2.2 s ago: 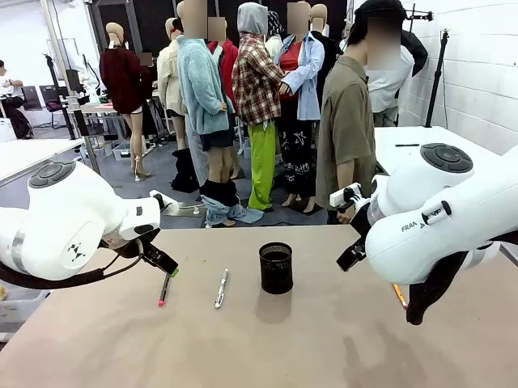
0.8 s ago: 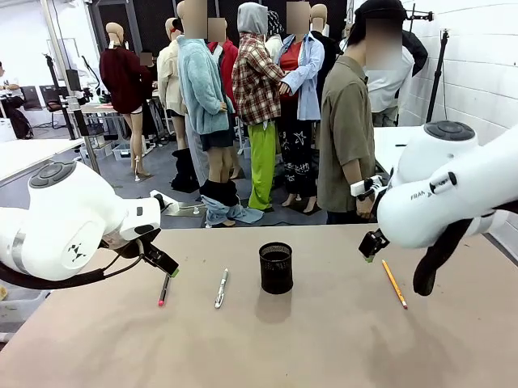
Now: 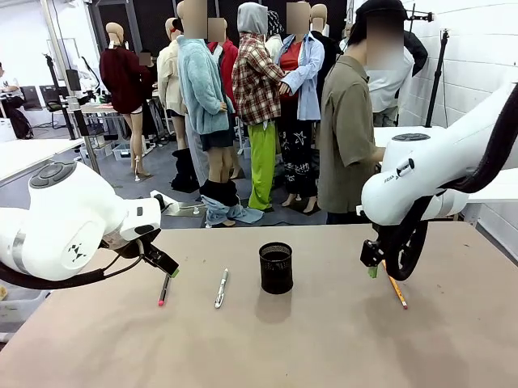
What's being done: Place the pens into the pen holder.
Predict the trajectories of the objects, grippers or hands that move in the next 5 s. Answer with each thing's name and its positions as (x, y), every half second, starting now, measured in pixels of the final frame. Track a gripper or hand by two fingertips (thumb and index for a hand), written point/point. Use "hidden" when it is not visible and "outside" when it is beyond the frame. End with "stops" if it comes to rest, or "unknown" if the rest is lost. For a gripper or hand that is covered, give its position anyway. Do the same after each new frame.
orange pencil: (395, 285) (395, 285) (395, 285) (391, 280) (382, 269) (346, 232) (298, 194) (281, 192) (271, 205) (263, 216) (262, 228)
hand on the left: (402, 154)/(409, 158) (411, 155)/(418, 157) (408, 146)/(415, 144) (399, 138)/(406, 137) (392, 133)/(397, 133) outside outside outside outside outside (406, 143)/(408, 147)
robot's right gripper: (402, 267)/(372, 275) (408, 279)/(377, 284) (400, 280)/(385, 283) (392, 284)/(390, 284) (381, 269)/(379, 270) (343, 232)/(342, 233) (290, 192)/(290, 193) (284, 188)/(284, 189) (269, 202)/(269, 203) (260, 217)/(260, 218) (259, 230)/(259, 231)

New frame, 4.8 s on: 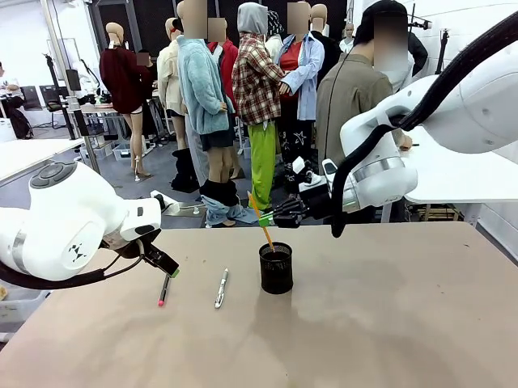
orange pencil: (261, 223) (263, 236) (264, 253) (265, 256) stops
orange pencil: hidden hidden hidden hidden (368, 144) hidden (298, 167) (294, 182) (274, 195) (259, 193) (259, 194)
dark marker with blue end: hidden hidden hidden hidden (371, 144) hidden (299, 167) (295, 180) (275, 193) (260, 190) (260, 191)
hand on the left: (409, 142)/(411, 146) (402, 143)/(403, 148) outside (380, 140)/(384, 146) (363, 143)/(367, 148) (326, 153)/(329, 159) (303, 164)/(303, 171) (299, 179)/(301, 187) (274, 188)/(277, 197) (259, 187)/(261, 195) (259, 188)/(261, 196)
hand on the right: outside outside outside (379, 136)/(384, 142) (361, 140)/(366, 146) (325, 150)/(327, 159) (304, 162)/(304, 172) (304, 179)/(303, 190) (325, 224)/(329, 232) outside outside
robot's left gripper: (175, 273)/(150, 258) (175, 273)/(150, 258) (175, 273)/(150, 258) (175, 273)/(150, 258) (175, 273)/(150, 258) (175, 273)/(150, 258) (177, 277)/(152, 266) (180, 281)/(154, 273) (177, 290)/(153, 284) (169, 287)/(158, 284) (164, 289)/(161, 288)
robot's right gripper: (259, 224)/(259, 225) (260, 237)/(260, 238) (273, 236)/(273, 244) (331, 220)/(325, 229) (398, 228)/(388, 236) (430, 238)/(416, 243) stops

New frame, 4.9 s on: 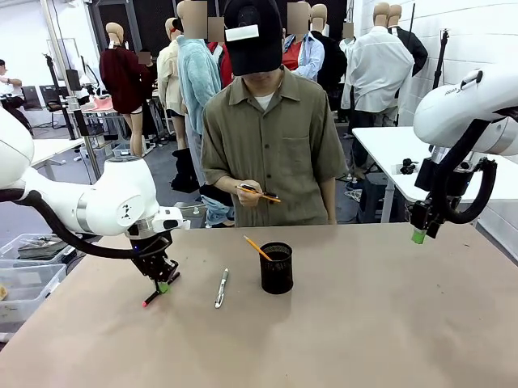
black pen with red end: (161, 289) (173, 268) (201, 243) (198, 244) (173, 241) (116, 233) (140, 208) (207, 190) (257, 189) (264, 198) (273, 208)
orange pencil: (258, 194) (261, 196) (282, 195) (276, 212) (272, 231) (274, 253) (274, 262) stops
dark marker with blue end: (259, 191) (262, 192) (283, 192) (279, 210) (276, 231) (277, 255) (277, 265) stops
hand on the left: (258, 188)/(261, 196) (261, 188)/(263, 196) (283, 188)/(285, 197) (276, 203)/(281, 212) (271, 213)/(279, 220) (270, 216)/(278, 215) outside outside outside outside outside
robot's left gripper: (163, 289)/(160, 288) (175, 267)/(173, 265) (204, 244)/(202, 241) (208, 249)/(207, 247) (162, 247)/(161, 244) (88, 236)/(87, 233) (133, 208)/(133, 205) (225, 194)/(224, 191) (257, 190)/(256, 187) (266, 203)/(266, 201) (276, 209)/(276, 207)

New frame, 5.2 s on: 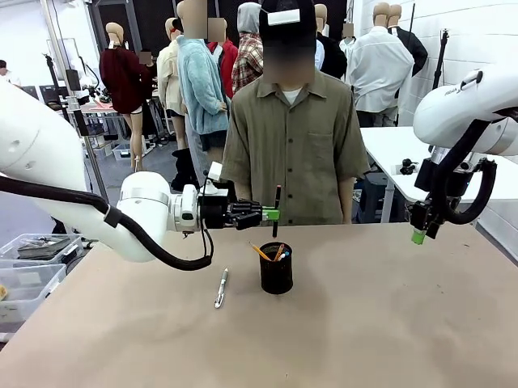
black pen with red end: (277, 212) (275, 227) (275, 242) (278, 259) stops
robot's left gripper: (278, 214)/(278, 212) (277, 230)/(277, 229) (277, 241)/(277, 239) (271, 237)/(268, 229) (239, 215)/(233, 204) (194, 220)/(184, 207) (174, 244)/(162, 232) (190, 242)/(175, 233) (219, 259)/(203, 250) (233, 277)/(217, 266) (231, 286)/(214, 274)

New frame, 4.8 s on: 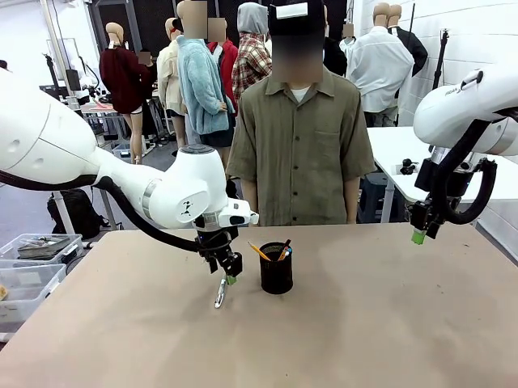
white and silver pen: (222, 289) (222, 289) (220, 290) (219, 289) (214, 275) (212, 241) (221, 211) (239, 200) (258, 198) (274, 206) (281, 226)
robot's left gripper: (232, 282)/(215, 270) (231, 289)/(214, 278) (226, 288)/(217, 282) (222, 287)/(219, 285) (218, 275)/(216, 274) (208, 244)/(206, 243) (224, 205)/(222, 204) (238, 203)/(238, 201) (257, 193)/(257, 192) (275, 207)/(275, 205) (282, 227)/(281, 225)

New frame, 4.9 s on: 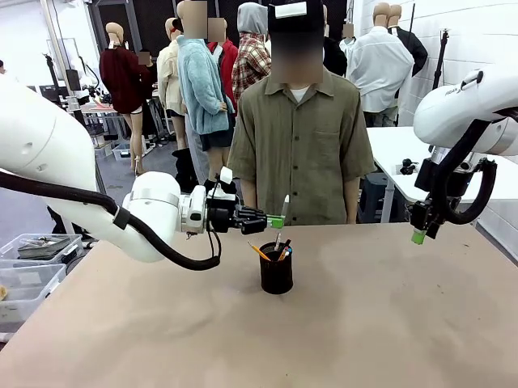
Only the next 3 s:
white and silver pen: (282, 223) (278, 236) (277, 244) (276, 252) (274, 258) stops
robot's left gripper: (282, 223)/(281, 222) (279, 236)/(278, 234) (278, 241)/(277, 239) (267, 234)/(263, 224) (223, 216)/(216, 202) (164, 243)/(153, 231) (130, 268)/(111, 256)

